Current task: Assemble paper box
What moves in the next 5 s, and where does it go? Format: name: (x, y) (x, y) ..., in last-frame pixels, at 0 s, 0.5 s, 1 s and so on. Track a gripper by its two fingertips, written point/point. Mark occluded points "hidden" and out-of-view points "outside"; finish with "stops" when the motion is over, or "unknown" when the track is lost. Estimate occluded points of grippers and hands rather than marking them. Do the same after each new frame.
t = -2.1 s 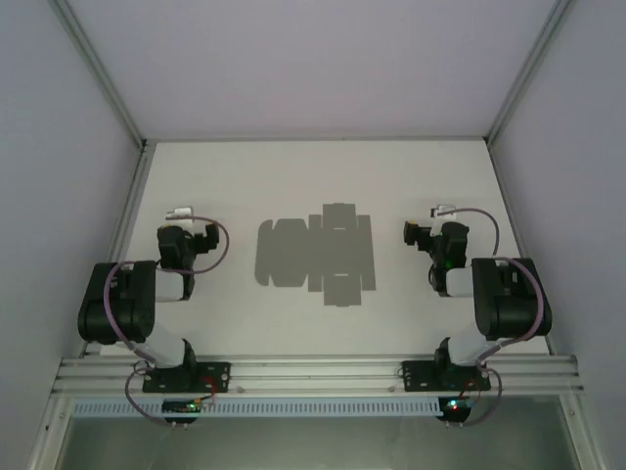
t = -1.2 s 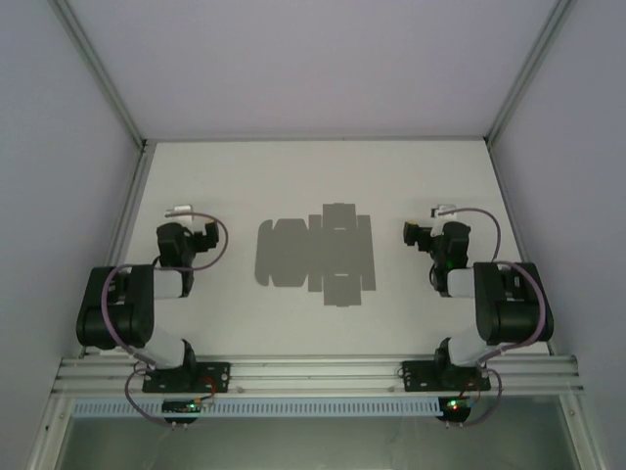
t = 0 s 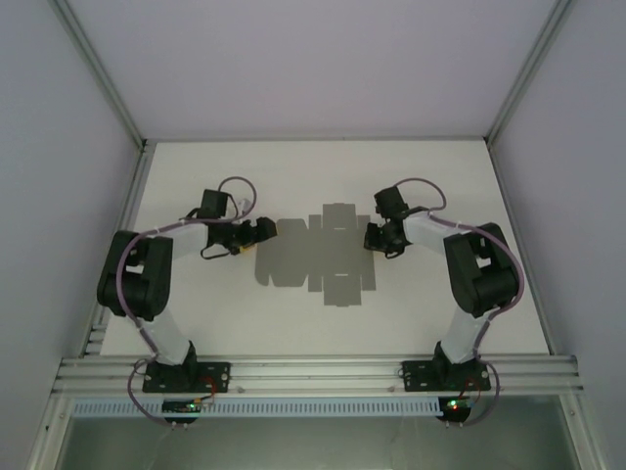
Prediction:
gray paper box: (318, 254) (322, 250) (332, 249) (329, 247) (329, 227) (330, 206) (330, 194) (326, 217) (322, 241) (319, 259) (316, 258)
robot's left gripper: (257, 240)/(278, 231) (266, 226)/(279, 214) (295, 220)/(304, 212) (286, 232)/(289, 231) (283, 204)/(283, 204) (277, 194)/(277, 194) (267, 194)/(278, 195) (233, 220)/(261, 211) (280, 186)/(300, 176) (290, 200)/(312, 191) (304, 210)/(320, 199)
robot's right gripper: (369, 243)/(376, 244) (371, 243)/(376, 244) (370, 243)/(376, 244) (369, 241)/(375, 242) (374, 206)/(397, 209) (389, 199)/(398, 198) (387, 200)/(387, 200) (355, 212)/(355, 212) (337, 217)/(337, 217) stops

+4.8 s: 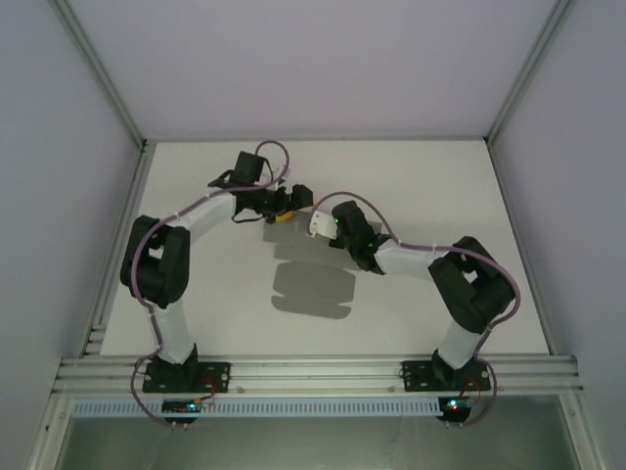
gray paper box: (319, 258) (311, 256) (308, 254) (321, 252) (327, 248) (325, 246) (320, 246) (315, 248) (306, 246) stops
robot's left gripper: (296, 211)/(317, 202) (314, 204)/(322, 194) (319, 206)/(327, 195) (230, 215)/(255, 204) (261, 229)/(281, 226) (277, 223)/(290, 222) (291, 224)/(296, 223) (292, 229)/(297, 229) (263, 217)/(278, 217) (252, 224)/(269, 220) (237, 226)/(256, 220)
robot's right gripper: (336, 213)/(336, 213) (338, 210)/(338, 210) (334, 210)/(334, 210) (357, 209)/(357, 209) (357, 205)/(357, 205) (352, 205)/(353, 205) (344, 207)/(344, 206) (344, 211)/(344, 210) (341, 211)/(341, 210) stops

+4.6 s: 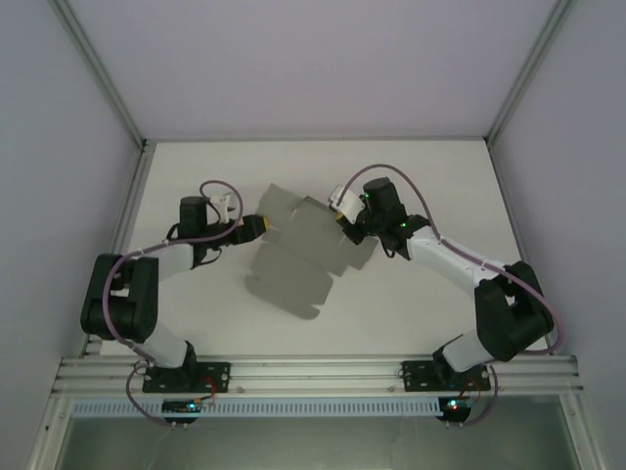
gray paper box: (308, 250) (308, 249) (307, 249) (311, 249) (311, 253) (309, 258) (307, 263) (313, 263) (316, 267) (318, 267) (321, 264)
robot's left gripper: (252, 224)/(269, 221) (245, 230)/(262, 224) (265, 229)/(275, 227) (282, 235)/(285, 233) (291, 235)/(292, 235) (294, 234)/(294, 234) (288, 237)/(288, 237) (262, 233)/(276, 227) (250, 193)/(273, 207) (272, 217)/(283, 229) (276, 220)/(282, 226)
robot's right gripper: (340, 213)/(340, 212) (339, 212)/(339, 212) (339, 212)/(339, 212) (341, 212)/(342, 212) (342, 211)/(343, 210) (339, 213)/(339, 213) (317, 244)/(317, 243) (335, 223)/(335, 223) (330, 227)/(330, 227) (334, 225)/(334, 224) (336, 221)/(336, 221)

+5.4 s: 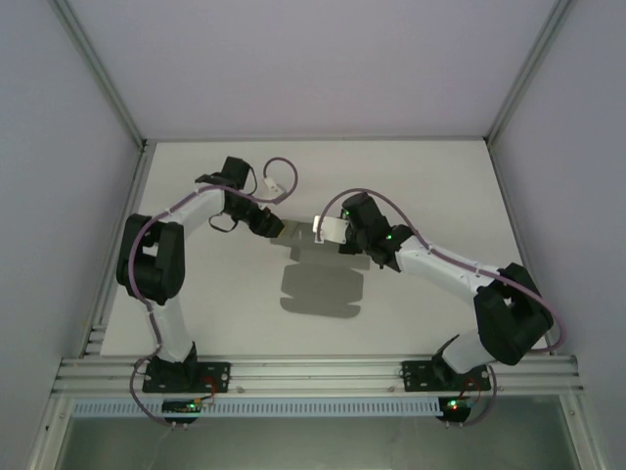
gray paper box: (324, 264) (322, 272) (321, 269) (322, 259) (326, 251) (326, 244) (317, 239) (325, 236) stops
robot's left gripper: (278, 221)/(285, 229) (276, 214)/(284, 229) (280, 228)/(284, 235) (286, 218)/(286, 218) (289, 209)/(289, 209) (252, 192)/(284, 196) (234, 202)/(260, 199) (267, 223)/(284, 225) (280, 217)/(295, 224) (290, 222)/(304, 230) (290, 215)/(305, 223)
robot's right gripper: (337, 224)/(337, 223) (334, 232)/(334, 232) (333, 228)/(333, 228) (335, 219)/(335, 218) (333, 214)/(333, 213) (336, 207)/(336, 206) (327, 202)/(327, 202) (332, 200)/(332, 200) (331, 204)/(331, 203) (329, 213)/(329, 213) (331, 212)/(332, 211)

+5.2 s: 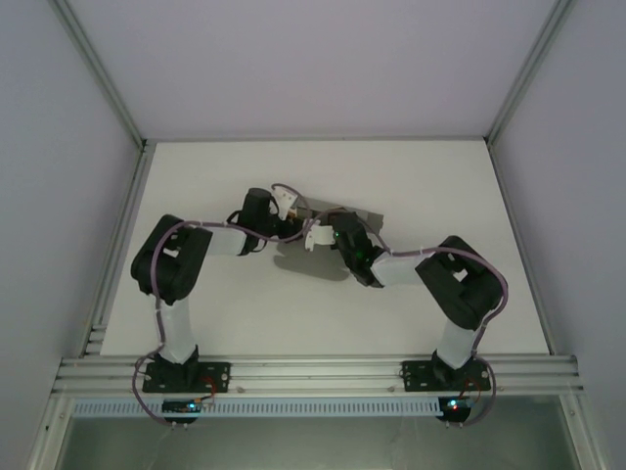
gray paper box: (324, 237) (324, 232) (326, 229) (321, 230) (315, 224) (312, 218) (311, 222) (307, 224) (303, 224) stops
robot's left gripper: (298, 212)/(310, 220) (304, 206)/(310, 208) (305, 203)/(309, 203) (306, 199)/(307, 200) (301, 200)/(302, 200) (300, 200)/(301, 200) (302, 204)/(303, 204) (296, 192)/(298, 192) (290, 202)/(291, 202) (282, 197)/(283, 197) (278, 201)/(280, 201)
robot's right gripper: (333, 210)/(333, 210) (333, 209)/(333, 209) (335, 207)/(335, 206) (330, 205)/(330, 205) (340, 214)/(361, 185) (337, 209)/(357, 192) (337, 199)/(339, 198) (336, 192)/(337, 191) (331, 206)/(338, 201) (342, 190)/(375, 172) (337, 195)/(367, 179)

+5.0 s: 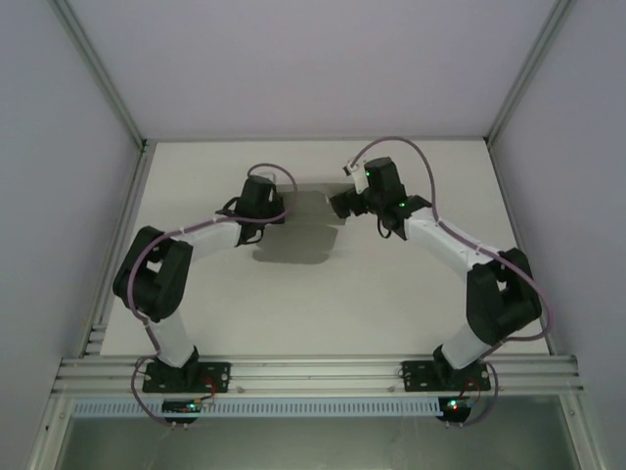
gray paper box: (302, 220) (305, 215) (307, 212) (308, 212) (309, 214) (310, 216) (311, 217) (313, 219) (315, 218) (314, 216) (310, 215)
robot's left gripper: (278, 201)/(280, 201) (283, 198)/(284, 198) (279, 195)/(280, 195) (283, 193)/(284, 193) (283, 192)/(284, 192) (290, 196)/(291, 196) stops
robot's right gripper: (337, 195)/(367, 179) (321, 188)/(352, 174) (350, 205)/(384, 192) (359, 216)/(391, 206) (345, 206)/(375, 193) (335, 205)/(365, 189) (358, 199)/(388, 186) (358, 203)/(368, 198) (364, 199)/(364, 198) (359, 185)/(360, 185) (349, 197)/(379, 185)

